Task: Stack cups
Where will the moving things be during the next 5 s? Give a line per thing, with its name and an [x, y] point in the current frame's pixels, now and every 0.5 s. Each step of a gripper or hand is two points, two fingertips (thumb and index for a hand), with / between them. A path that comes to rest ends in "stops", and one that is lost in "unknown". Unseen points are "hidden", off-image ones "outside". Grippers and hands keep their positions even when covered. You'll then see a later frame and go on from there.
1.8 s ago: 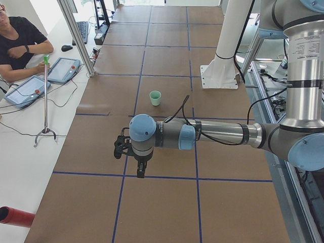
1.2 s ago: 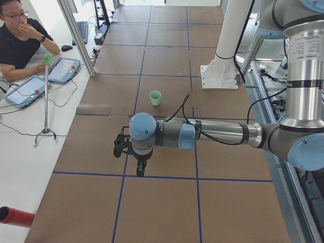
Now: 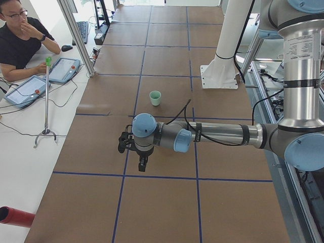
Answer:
light green cup: hidden [156, 138] [156, 138] [156, 138] [156, 138] [154, 123] [153, 108] [154, 89] [154, 86] [155, 90] [155, 94]
hand (with wristwatch) on the left: [24, 21]/[20, 22] [23, 21]/[20, 21] [23, 21]/[19, 22] [22, 22]/[18, 23] [21, 22]/[17, 24] [18, 42]/[16, 45] [15, 62]/[15, 67] [17, 66]/[16, 70] stops
robot's left gripper: [146, 166]/[149, 149] [152, 152]/[152, 138] [157, 146]/[157, 132] [158, 148]/[157, 135] [157, 145]/[156, 138] [156, 130]/[156, 129] [154, 108]/[154, 108] [157, 91]/[157, 91] [158, 89]/[158, 89] [156, 92]/[156, 92] [156, 92]/[156, 92]

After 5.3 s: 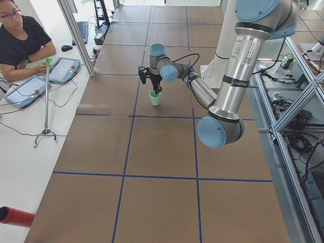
robot's left gripper: [156, 93]/[155, 91] [158, 97]/[155, 87] [149, 114]/[150, 102] [141, 155]/[145, 139] [141, 183]/[144, 164] [143, 183]/[146, 164] [146, 185]/[149, 165] stops

